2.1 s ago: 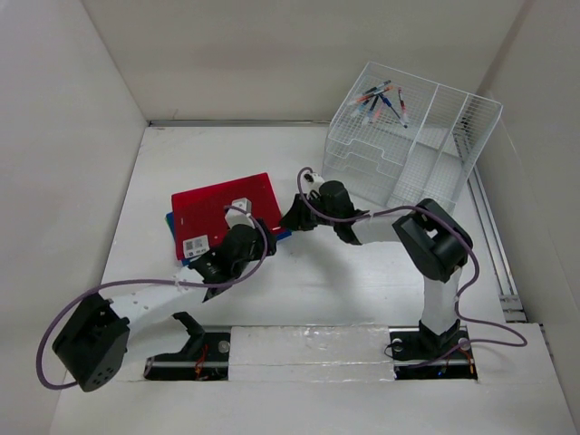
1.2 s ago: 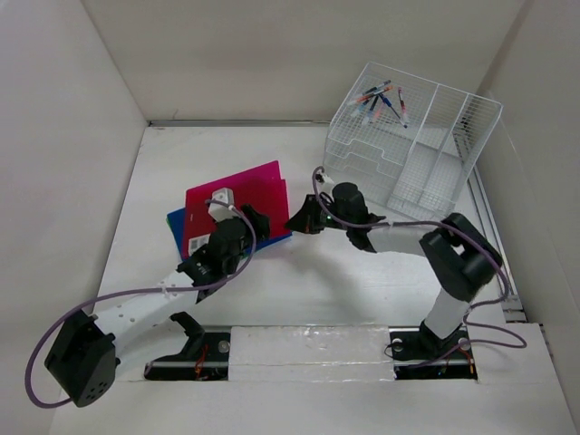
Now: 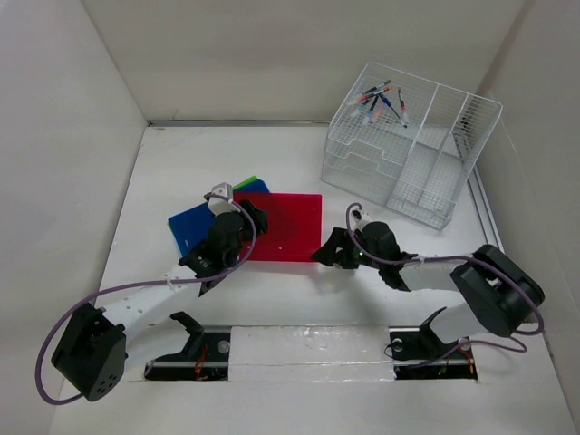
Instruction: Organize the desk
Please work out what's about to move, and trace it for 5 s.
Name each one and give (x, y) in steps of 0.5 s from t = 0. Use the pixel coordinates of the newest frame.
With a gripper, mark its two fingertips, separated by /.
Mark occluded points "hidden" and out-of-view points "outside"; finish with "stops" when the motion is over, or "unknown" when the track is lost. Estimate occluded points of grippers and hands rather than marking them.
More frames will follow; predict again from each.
red folder: (269, 227) (269, 227) (271, 211) (365, 142) (486, 59) (482, 98) (466, 108) (456, 104) (455, 115) (443, 136) (445, 134)
robot's left gripper: (249, 217)/(264, 212) (250, 221)/(265, 216) (251, 218)/(265, 213) (251, 207)/(264, 203) (261, 214)/(273, 213) (265, 219)/(278, 220) stops
robot's right gripper: (311, 256)/(328, 259) (302, 249)/(309, 254) (301, 238)/(301, 238) (354, 169)/(354, 169) (477, 119)/(477, 119) (484, 136)/(484, 136) (464, 139)/(464, 139) (457, 131)/(457, 131) (457, 145)/(457, 145) (447, 162)/(447, 162) (462, 146)/(462, 146)

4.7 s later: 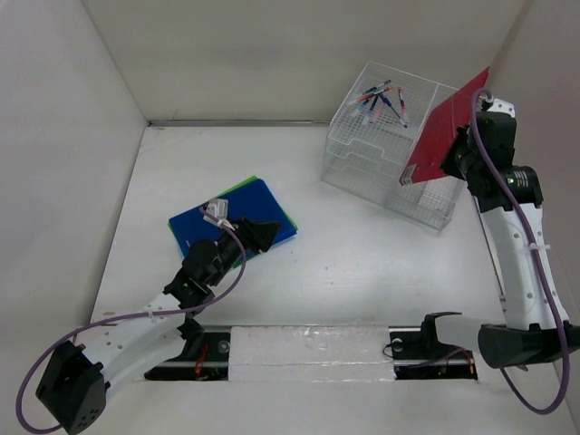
robot's right gripper: (450, 158)/(450, 158) (460, 144)/(460, 144) (453, 148)/(453, 148) (449, 152)/(449, 152) (440, 147)/(443, 148) (418, 131)/(443, 142) (408, 160)/(434, 172) (433, 148)/(438, 150) (451, 134)/(451, 134) (442, 134)/(442, 134) (438, 128)/(443, 131)

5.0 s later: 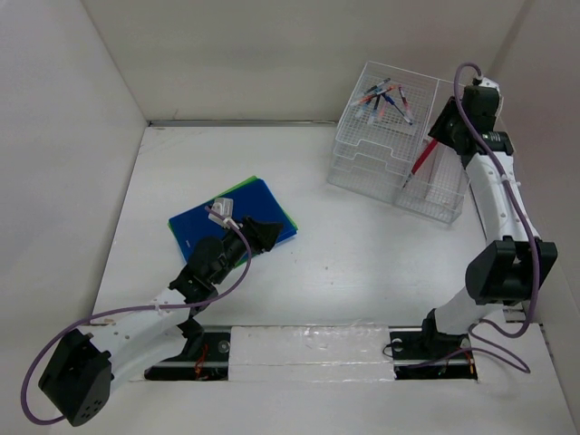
blue folder: (233, 226) (233, 226) (233, 226) (233, 226) (233, 226) (233, 226) (231, 226) (242, 226) (264, 226) stops
robot's left gripper: (269, 222)/(281, 222) (268, 221)/(280, 222) (260, 220)/(269, 220) (259, 223)/(268, 222) (247, 224)/(260, 221) (245, 224)/(261, 220) (245, 224)/(260, 220) (246, 224)/(261, 219) (250, 223)/(263, 219) (253, 222)/(261, 220) (255, 220)/(262, 218)
robot's right gripper: (433, 129)/(443, 134) (413, 119)/(439, 130) (351, 178)/(351, 178) (294, 226)/(309, 224) (290, 226)/(305, 226) (286, 234)/(297, 236) (285, 229)/(292, 232) (296, 231)/(296, 231) (327, 231)/(329, 233) (307, 235)/(318, 239) (309, 233)/(311, 235)

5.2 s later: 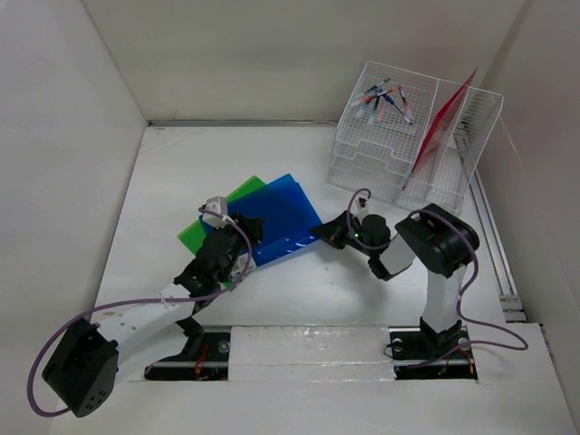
blue folder: (265, 226) (277, 177) (369, 111) (452, 97) (513, 108) (469, 101) (458, 105) (449, 124) (454, 118) (445, 128) (439, 135)
robot's left gripper: (255, 218)/(261, 217) (244, 207)/(251, 205) (241, 210)/(248, 209) (242, 210)/(250, 209) (244, 210)/(251, 210) stops
robot's right gripper: (311, 229)/(311, 229) (310, 190)/(310, 190) (401, 130)/(401, 130) (498, 113)/(498, 113) (525, 129)/(525, 129) (481, 112)/(481, 112) (464, 108)/(464, 108) (458, 125)/(458, 125) (463, 115)/(463, 115) (452, 126)/(452, 126) (433, 124)/(454, 135)

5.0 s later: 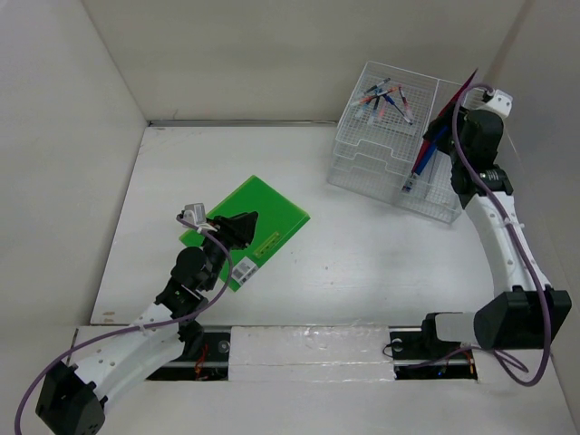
green folder: (245, 232) (245, 232) (245, 232) (245, 232) (243, 232) (243, 233) (241, 233) (238, 232) (239, 233) (246, 229) (265, 216)
robot's left gripper: (247, 212)/(254, 211) (250, 213)/(253, 212) (252, 217)/(258, 216) (245, 231)/(255, 228) (242, 243)/(253, 238) (248, 243)/(259, 238) (252, 243)/(262, 239) (253, 242)/(264, 238) (254, 242)/(264, 238) (255, 238)/(266, 234) (241, 227)/(261, 219)
robot's right gripper: (432, 123)/(454, 134) (357, 163)/(358, 163) (303, 213)/(319, 212) (300, 208)/(310, 208) (297, 216)/(305, 216) (303, 226)/(307, 227) (302, 228)/(306, 229) (295, 226)/(297, 226) (295, 234)/(298, 235) (296, 233)/(296, 233) (318, 220)/(318, 220)

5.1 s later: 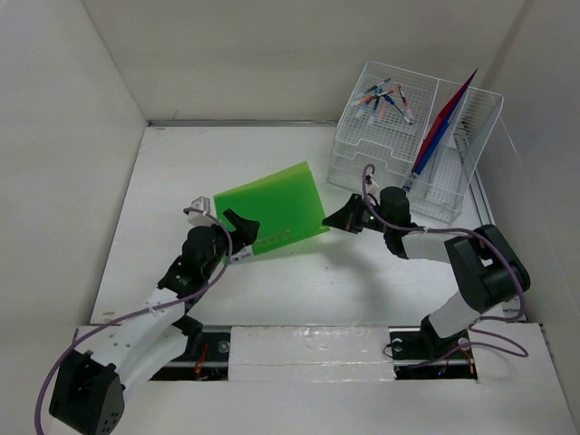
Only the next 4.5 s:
green folder: (271, 212) (275, 208) (270, 208) (273, 209) (278, 214) (281, 216) (276, 212) (270, 210) (258, 198) (277, 147)
robot's left gripper: (235, 232)/(256, 223) (254, 253)/(273, 240) (268, 249)/(282, 232) (263, 244)/(273, 230) (267, 234)/(269, 231) (266, 232)/(268, 229) (263, 229)/(264, 226) (257, 229)/(258, 227) (254, 223)/(255, 221) (262, 232)/(271, 224)
robot's right gripper: (323, 221)/(323, 221) (323, 219)/(323, 219) (317, 222)/(317, 222) (307, 249)/(307, 249) (305, 262)/(305, 262) (298, 257)/(311, 258) (293, 256)/(305, 259) (286, 248)/(295, 250) (285, 222)/(290, 223) (291, 193)/(291, 193)

